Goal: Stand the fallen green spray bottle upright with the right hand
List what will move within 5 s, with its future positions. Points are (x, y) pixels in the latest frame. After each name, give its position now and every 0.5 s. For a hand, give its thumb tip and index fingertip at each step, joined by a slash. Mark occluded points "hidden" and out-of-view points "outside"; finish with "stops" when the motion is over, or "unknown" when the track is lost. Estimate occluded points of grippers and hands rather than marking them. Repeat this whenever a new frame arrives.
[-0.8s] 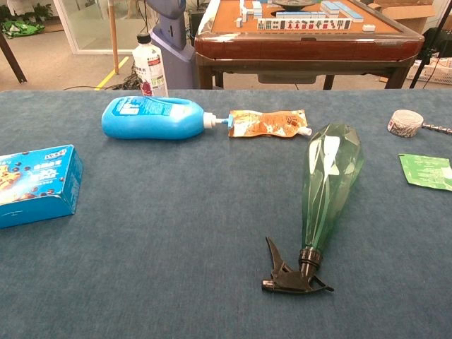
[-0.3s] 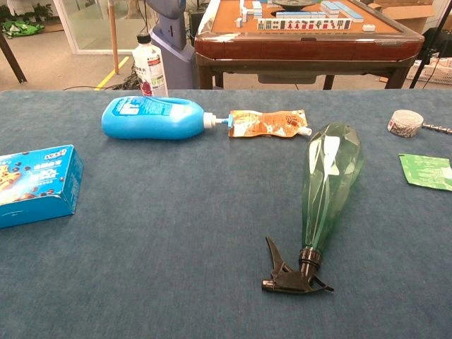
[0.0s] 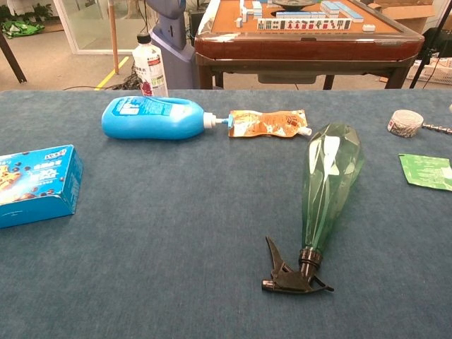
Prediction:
green spray bottle: (323, 200) (323, 200) (323, 200) (321, 199) (311, 195) (305, 182) (304, 177) (304, 177) (292, 170) (297, 131) (314, 114)
five-fingered robot hand: outside (399, 222)/(331, 148) (374, 233)/(307, 166) (346, 242)/(280, 183) (307, 236)/(246, 179) (273, 214)/(226, 159) (272, 209)/(235, 165) (277, 210)/(252, 182) (263, 195)/(245, 167) (269, 137)/(268, 99) (303, 93)/(313, 56)

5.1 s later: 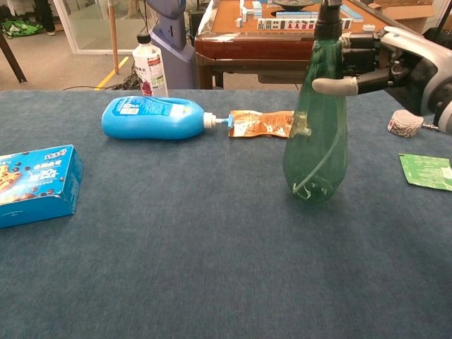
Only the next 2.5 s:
green spray bottle: (319, 113) (325, 117) (332, 117) stops
five-fingered robot hand: (314, 85)/(326, 48) (323, 107)/(315, 75) (337, 116)/(331, 60) (343, 120)/(341, 54) (359, 129)/(355, 54) outside

